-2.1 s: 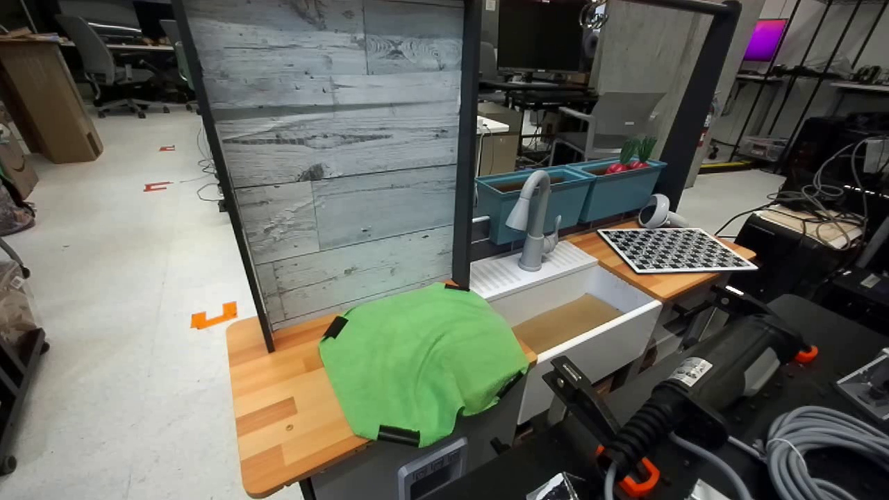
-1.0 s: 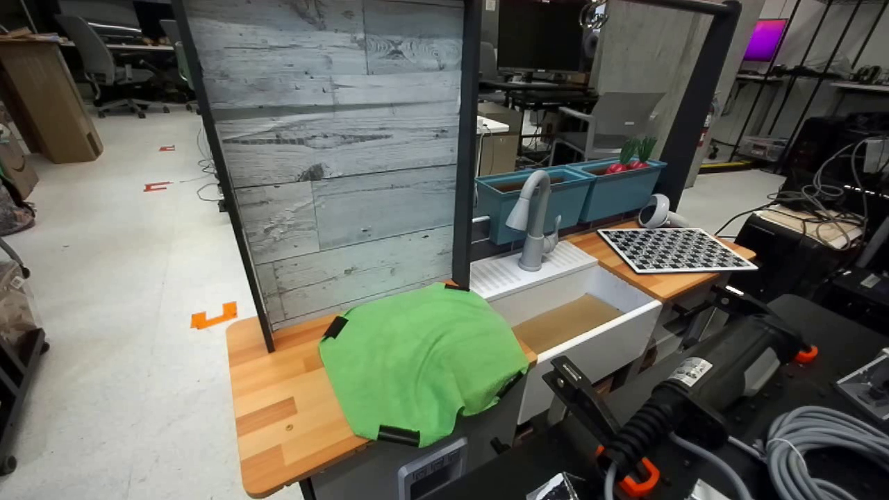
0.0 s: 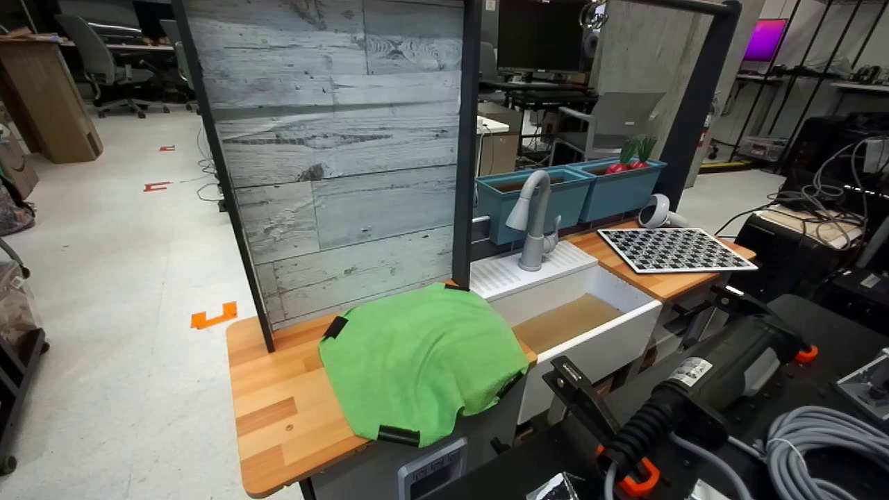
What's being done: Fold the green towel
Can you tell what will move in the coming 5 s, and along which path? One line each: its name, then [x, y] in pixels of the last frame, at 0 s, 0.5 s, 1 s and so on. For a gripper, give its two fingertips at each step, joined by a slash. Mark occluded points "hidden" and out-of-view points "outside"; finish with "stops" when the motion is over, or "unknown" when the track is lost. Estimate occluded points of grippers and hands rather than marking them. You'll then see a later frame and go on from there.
gripper: outside outside outside outside outside [535, 62]/[437, 51] [517, 73]/[421, 63] [469, 148]/[382, 145] [412, 243]/[340, 243] [384, 276]/[321, 276] [378, 282]/[315, 283]

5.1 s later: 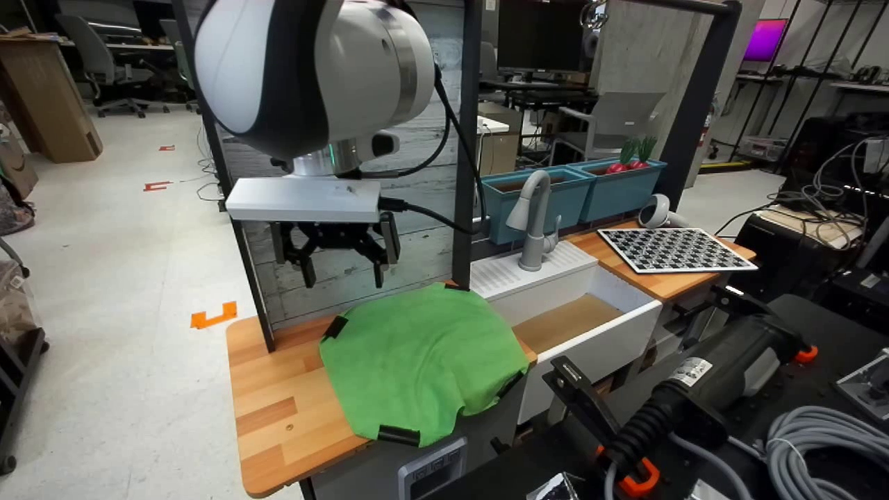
gripper: [378, 282]/[315, 283] [378, 282]/[315, 283] [378, 282]/[315, 283] [378, 282]/[315, 283] [378, 282]/[315, 283] [378, 282]/[315, 283] [378, 282]/[315, 283] [378, 282]/[315, 283] [382, 287]/[321, 287] [373, 307]/[314, 303] [362, 319]/[305, 314]

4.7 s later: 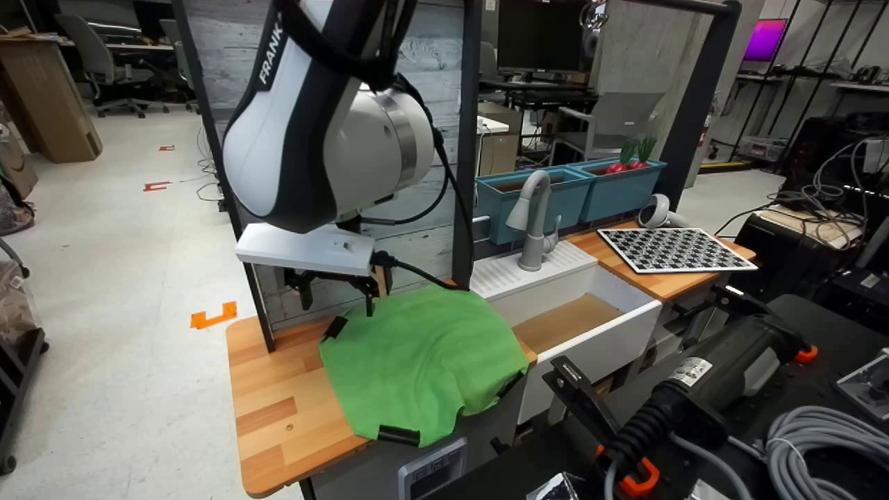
green towel: [421, 361] [421, 361] [418, 362] [414, 363] [410, 364] [405, 364] [408, 367] [417, 373] [423, 376] stops
gripper: [369, 311]/[312, 306] [357, 324]/[301, 319] [354, 335]/[299, 329] [340, 341]/[309, 339] [323, 340]/[321, 340] [321, 333]/[319, 332] [321, 328]/[318, 328] [371, 349]/[368, 349] [409, 349]/[406, 348] [422, 347]/[419, 346] [434, 349]/[404, 344]

